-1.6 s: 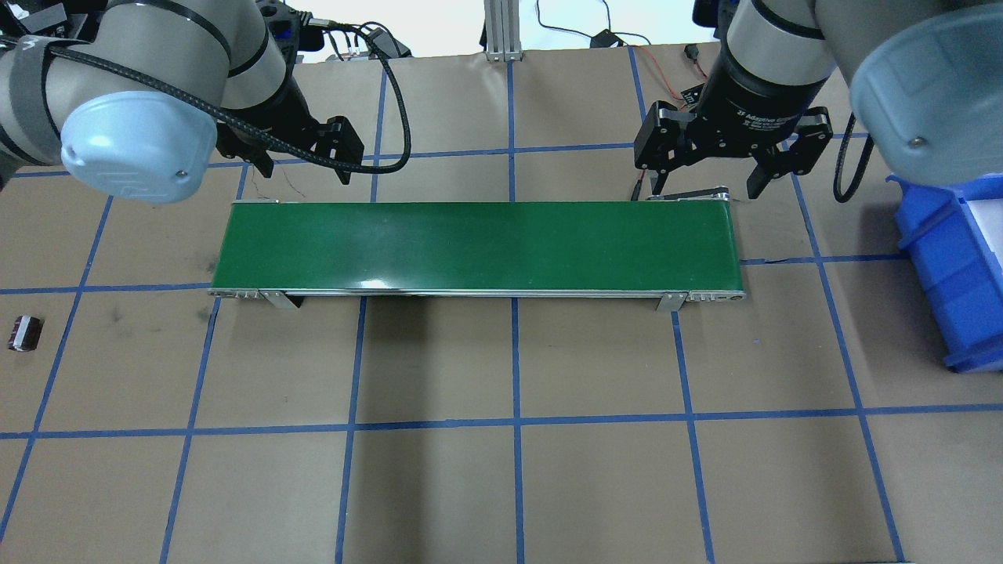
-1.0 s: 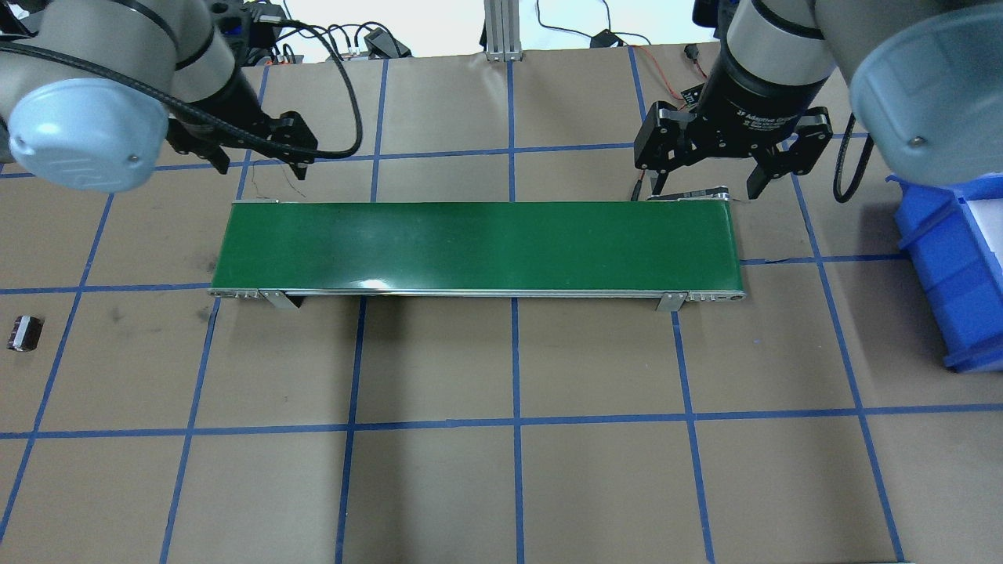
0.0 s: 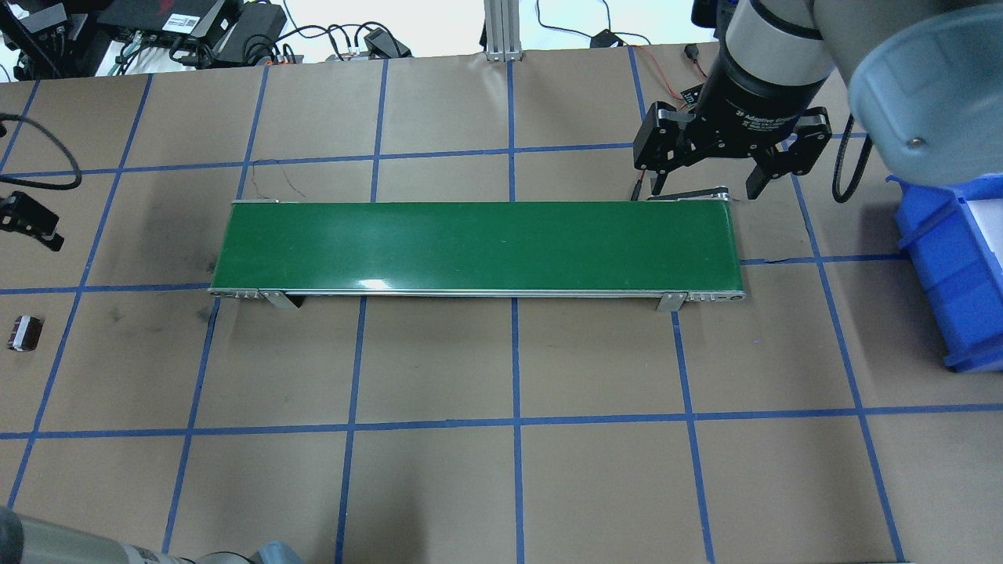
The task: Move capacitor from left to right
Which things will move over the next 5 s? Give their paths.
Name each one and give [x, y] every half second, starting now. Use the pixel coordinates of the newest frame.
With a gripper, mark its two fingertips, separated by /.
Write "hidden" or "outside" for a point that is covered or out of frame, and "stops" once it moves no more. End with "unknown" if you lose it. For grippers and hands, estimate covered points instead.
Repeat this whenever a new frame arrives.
small black capacitor: [25, 332] [25, 332] [25, 332] [25, 332] [25, 332] [23, 329] [5, 303] [107, 202] [233, 180] [240, 204] [237, 231]
robot's left gripper: outside/[59, 243] outside/[39, 297] outside/[42, 317] outside/[51, 320] [3, 332]/[55, 323] [10, 337]/[32, 334] outside/[11, 311] [93, 194]/[114, 199] [233, 173]/[252, 177] [249, 198]/[268, 201] [231, 233]/[250, 234]
robot's right gripper: [662, 186]/[749, 191] [663, 185]/[751, 190] [663, 186]/[751, 190] [665, 189]/[754, 193] [665, 187]/[753, 191] [665, 184]/[754, 189] [663, 181]/[752, 186] [659, 156]/[746, 162] stops

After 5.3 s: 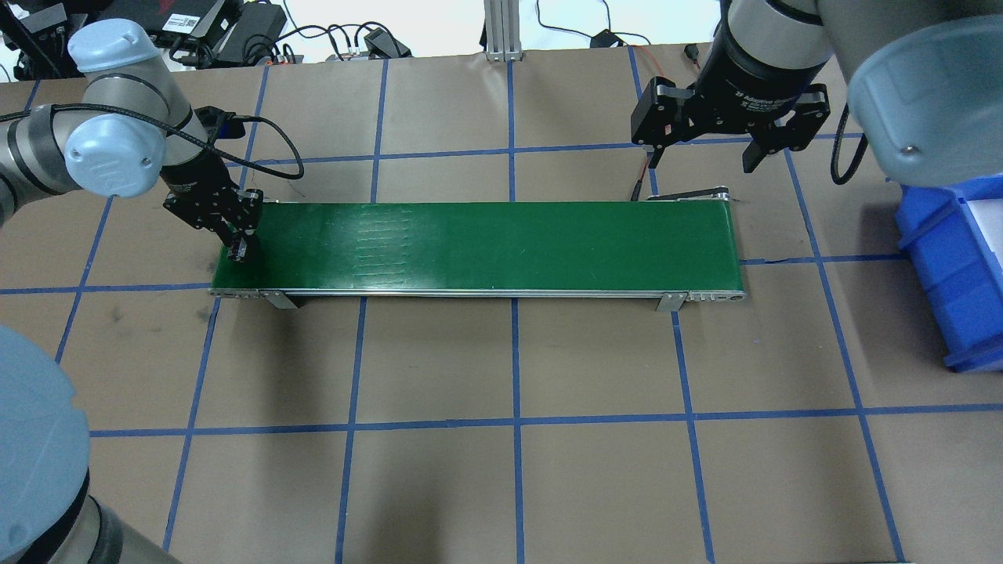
small black capacitor: [238, 246] [265, 246] [291, 246] [318, 246] [344, 246] [371, 246] [400, 246] [429, 246] [457, 246] [484, 246] [513, 246]
robot's left gripper: [233, 244]/[252, 243] [227, 225]/[277, 226] [218, 177]/[284, 174] [208, 174]/[279, 171] [213, 179]/[282, 177] [214, 186]/[283, 183] [212, 188]/[281, 186] [216, 191]/[284, 188] stops
robot's right gripper: [658, 158]/[745, 164] [659, 156]/[746, 162] [656, 169]/[739, 175] [626, 205]/[694, 208] [618, 220]/[680, 224] [612, 229]/[674, 230] [630, 235]/[684, 238] stops

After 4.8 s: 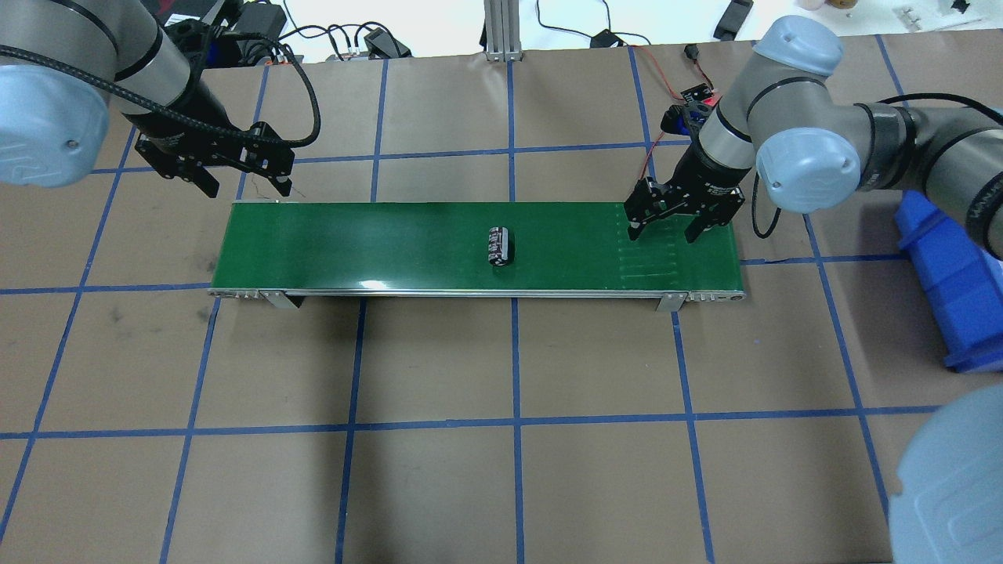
small black capacitor: [500, 246] [530, 246] [560, 246] [589, 246] [618, 246] [646, 240] [725, 206] [849, 178] [913, 206] [977, 233] hidden
robot's right gripper: [632, 241]/[684, 245] [630, 233]/[683, 239] [617, 236]/[671, 242] [597, 242]/[652, 249] [599, 255]/[654, 257] [630, 253]/[655, 252] [688, 207]/[711, 206] [875, 170]/[900, 166] [997, 204]/outside [990, 243]/outside outside

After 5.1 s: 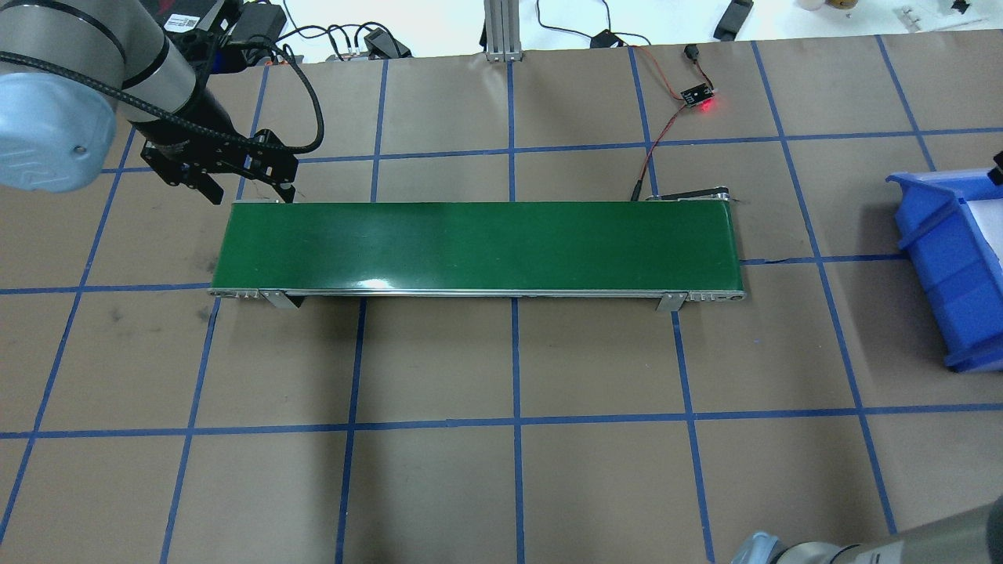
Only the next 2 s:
robot's left gripper: [223, 199]/[289, 197] [223, 199]/[289, 197] [223, 198]/[289, 196] [220, 195]/[286, 194] [197, 191]/[267, 191]
robot's right gripper: [992, 182]/outside [859, 139]/[931, 123] [687, 156]/[769, 156] [642, 172]/[725, 173] [641, 175]/[724, 175]

